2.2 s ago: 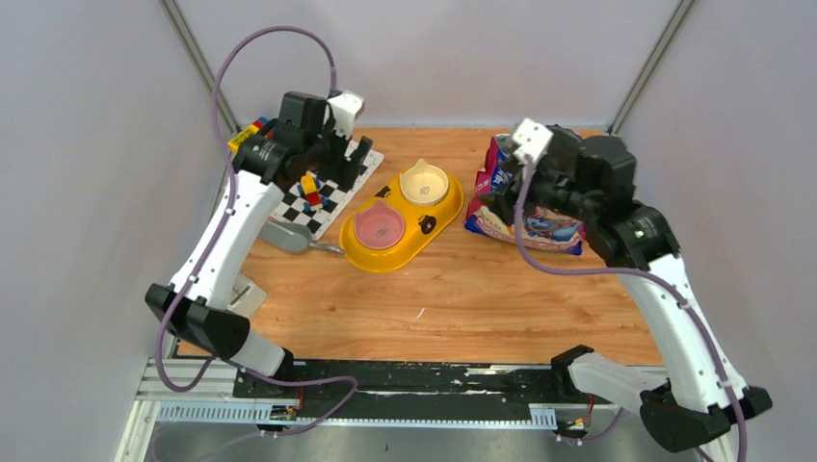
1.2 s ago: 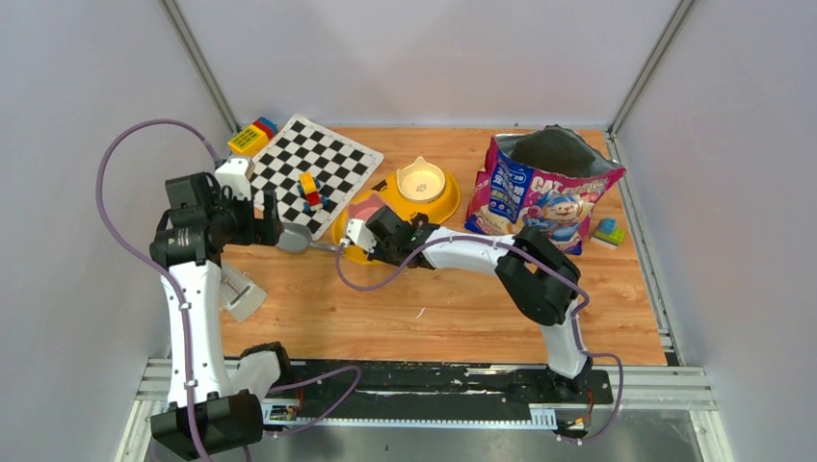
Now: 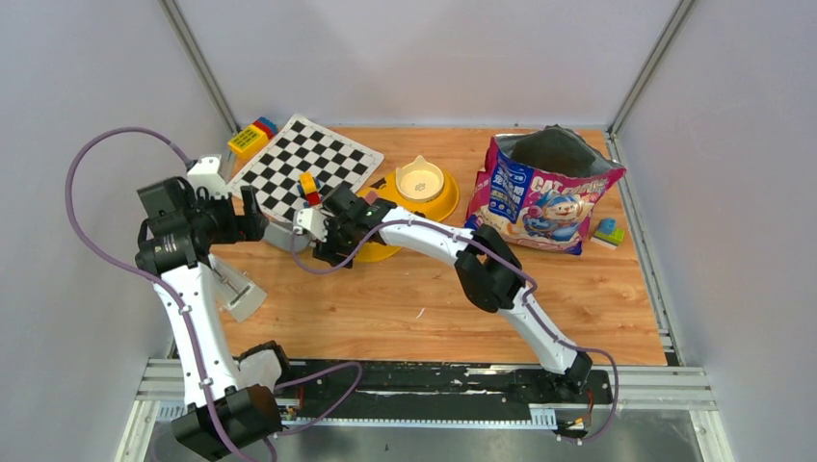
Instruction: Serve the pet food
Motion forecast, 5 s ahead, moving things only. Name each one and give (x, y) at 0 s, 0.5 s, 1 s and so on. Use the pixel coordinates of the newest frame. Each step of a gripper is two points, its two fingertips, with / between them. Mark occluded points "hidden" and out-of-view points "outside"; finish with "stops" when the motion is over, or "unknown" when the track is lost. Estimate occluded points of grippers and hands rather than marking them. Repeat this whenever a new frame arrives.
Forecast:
metal scoop: (294, 237) (289, 246) (334, 253) (401, 253) (445, 257) (436, 266) (435, 267) (435, 267) (435, 269) (437, 271) (443, 271)
robot's left gripper: (228, 222)/(266, 220) (228, 223)/(266, 221) (228, 223)/(265, 220) (237, 224)/(272, 222) (248, 223)/(283, 224) (254, 221)/(288, 223) (257, 221)/(291, 224) (260, 220)/(293, 224) (270, 223)/(303, 230) (320, 228)/(346, 248) (397, 243)/(411, 273)
robot's right gripper: (336, 264)/(339, 243) (337, 255)/(338, 250) (365, 256)/(367, 250) (433, 262)/(437, 256) (488, 275)/(492, 270) (471, 308)/(478, 299) (450, 323)/(457, 303) (485, 294)/(494, 275) (443, 318)/(447, 297) (432, 266)/(440, 246) (477, 259)/(490, 247)

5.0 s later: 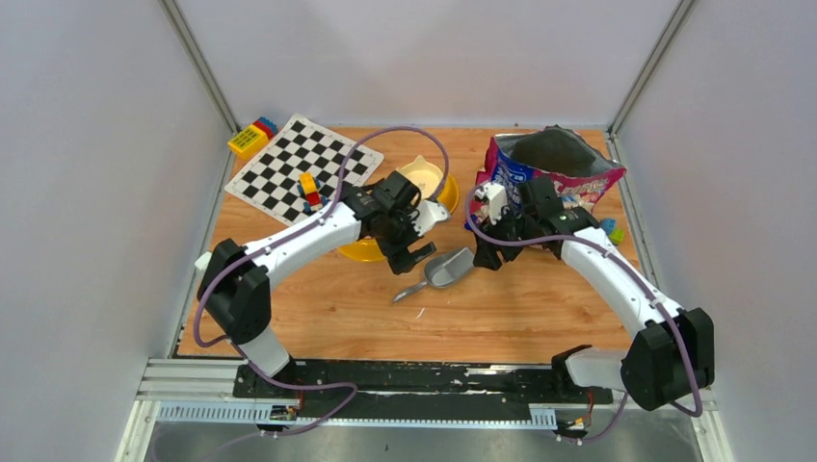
metal scoop: (443, 271) (443, 271) (445, 272) (440, 252) (429, 226) (425, 231) (425, 231) (420, 224) (420, 211) stops
robot's left gripper: (394, 241)/(409, 271) (409, 274)/(419, 305) (403, 284)/(408, 297) (395, 271)/(396, 274) (371, 252)/(373, 257) (368, 252)/(370, 257) (368, 251)/(370, 257) (360, 230)/(376, 264) (356, 202)/(374, 234) (382, 215)/(393, 252) (388, 220)/(392, 229)
robot's right gripper: (475, 262)/(488, 249) (483, 245)/(497, 232) (484, 243)/(499, 230) (479, 241)/(492, 229) (457, 203)/(468, 192) (443, 220)/(453, 214) (423, 242)/(426, 240) (426, 234)/(427, 234) (433, 214)/(434, 213) (428, 212)/(429, 212) (426, 215)/(427, 215)

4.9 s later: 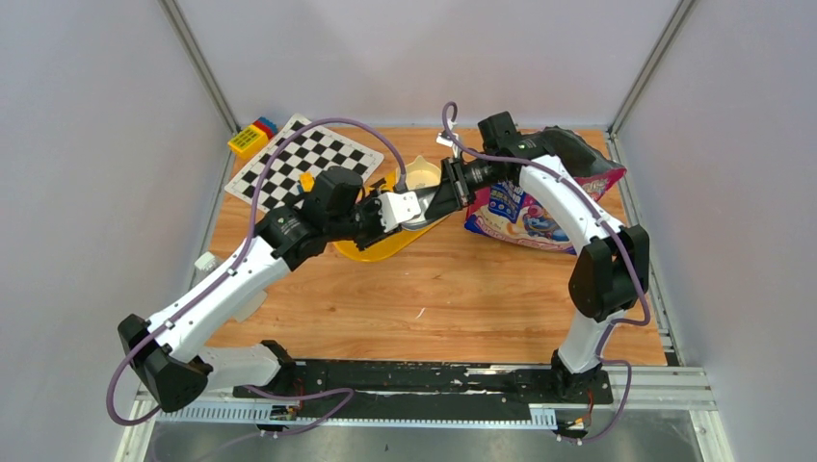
metal scoop: (420, 209) (419, 208) (412, 213) (410, 214) (415, 211) (417, 206) (417, 200) (416, 198) (413, 201) (403, 192) (403, 185)
robot's left gripper: (388, 220)/(392, 232) (388, 221)/(391, 228) (386, 225)/(389, 232) (381, 224)/(386, 235) (377, 209)/(389, 234) (385, 220)/(388, 227) (385, 221)/(388, 228) (380, 208)/(383, 214) (377, 214)/(380, 221) (365, 200)/(369, 207) (369, 200)/(372, 207)
robot's right gripper: (426, 215)/(427, 215) (426, 217)/(427, 217) (422, 222)/(423, 222) (419, 224)/(420, 224) (425, 218)/(426, 218) (426, 217)/(427, 217) (425, 212)/(429, 211) (464, 166)/(486, 145) (560, 141)/(598, 115) (575, 158)/(596, 139) (576, 147)/(577, 146)

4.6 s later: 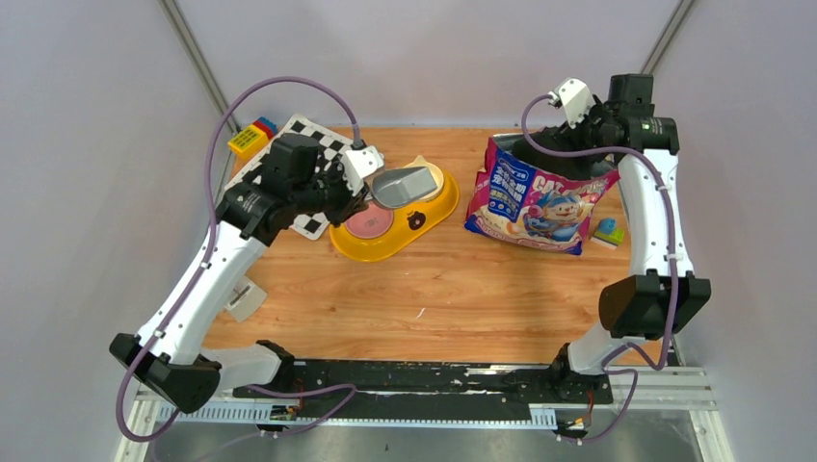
metal scoop: (400, 188) (405, 183) (405, 180) (404, 177) (404, 178) (405, 179) (405, 179) (406, 179) (405, 181) (400, 191) (407, 219)
colorful pet food bag: (540, 193) (539, 192) (538, 191) (536, 190) (535, 189) (532, 187) (532, 176) (534, 164) (529, 177) (505, 198) (498, 204)
robot's left gripper: (364, 199)/(367, 206) (370, 197)/(374, 203) (366, 190)/(370, 196) (368, 190)/(372, 196) (369, 191)/(374, 197) (370, 191)/(374, 197) (372, 192)/(376, 198) (372, 192)/(376, 198) (372, 193)/(376, 199) (365, 199)/(369, 205) (369, 229)/(372, 235)
robot's right gripper: (572, 158)/(593, 140) (578, 144)/(579, 143) (579, 138)/(580, 137) (558, 142)/(582, 120) (554, 157)/(570, 133) (562, 141)/(563, 140) (561, 118)/(562, 117) (580, 95)/(581, 94) (541, 148)/(542, 148) (495, 176)/(496, 176) (474, 198)/(474, 197)

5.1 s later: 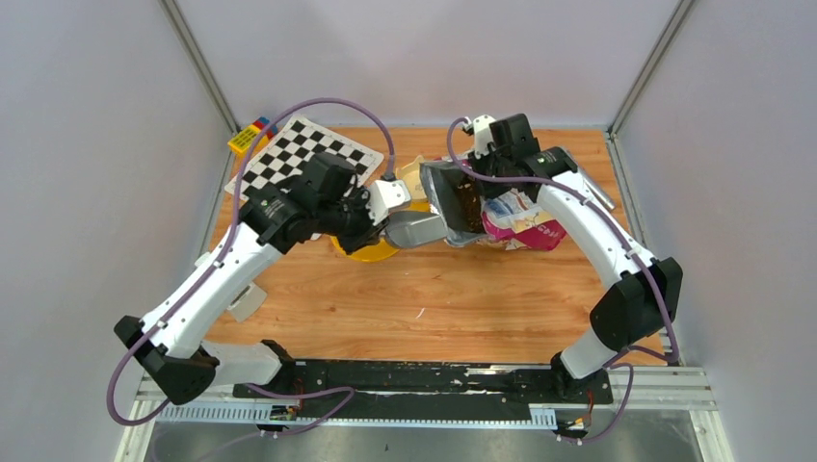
metal scoop: (411, 230) (427, 221) (463, 220) (491, 218) (501, 214) (502, 214) (492, 226) (490, 227) (491, 224) (489, 220) (488, 217)
colorful pet food bag: (498, 204) (502, 209) (509, 208) (514, 205) (516, 202) (519, 199) (519, 202) stops
robot's left gripper: (376, 235)/(379, 241) (393, 226)/(396, 232) (410, 234)/(413, 241) (432, 241)/(435, 247) (449, 242)/(452, 247) (459, 242)/(464, 247) (446, 254)/(451, 257) (444, 255)/(449, 259) (455, 251)/(460, 254) (451, 251)/(456, 255) (450, 242)/(454, 246)
robot's right gripper: (477, 190)/(478, 190) (468, 205)/(469, 205) (475, 195)/(476, 194) (483, 194)/(484, 194) (498, 189)/(499, 189) (502, 187)/(503, 187) (492, 204)/(492, 203) (488, 210)/(489, 210) (496, 205)/(497, 205) (498, 200)/(499, 200) (503, 199)/(504, 198)

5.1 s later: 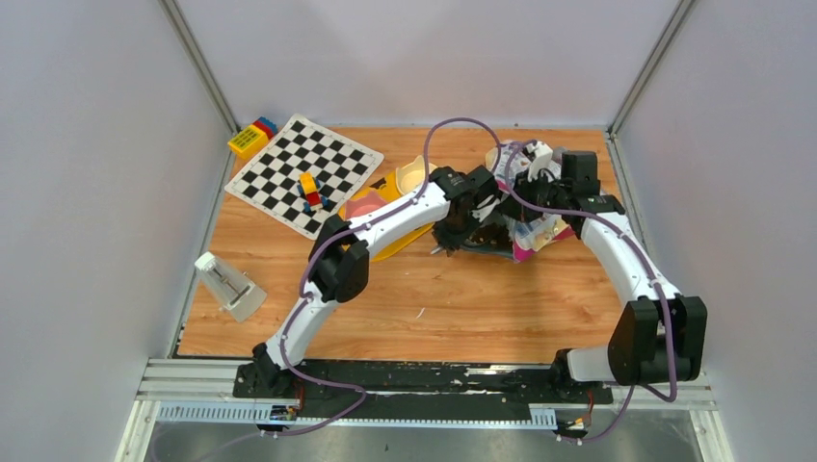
metal scoop: (488, 216) (483, 222) (492, 223) (495, 230) (502, 225) (504, 223) (498, 228) (493, 232) (508, 226) (503, 214) (505, 203)
colorful pet food bag: (525, 203) (525, 208) (532, 208) (536, 210) (540, 208) (541, 207) (539, 209) (536, 212) (547, 208) stops
robot's left gripper: (443, 250)/(448, 253) (439, 256)/(444, 260) (459, 264)/(464, 267) (460, 269)/(465, 272) (474, 263)/(479, 265) (482, 260)/(487, 262) (466, 264)/(471, 267) (458, 266)/(463, 269) (483, 265)/(488, 267) (482, 254)/(487, 257) (480, 221)/(485, 223)
robot's right gripper: (497, 209)/(498, 209) (486, 220)/(487, 220) (504, 215)/(505, 215) (494, 224)/(495, 224) (497, 213)/(498, 213) (502, 209)/(503, 208) (498, 222)/(499, 222) (488, 228)/(489, 228) (500, 221)/(500, 221) (518, 212)/(518, 211) (532, 200)/(533, 200)

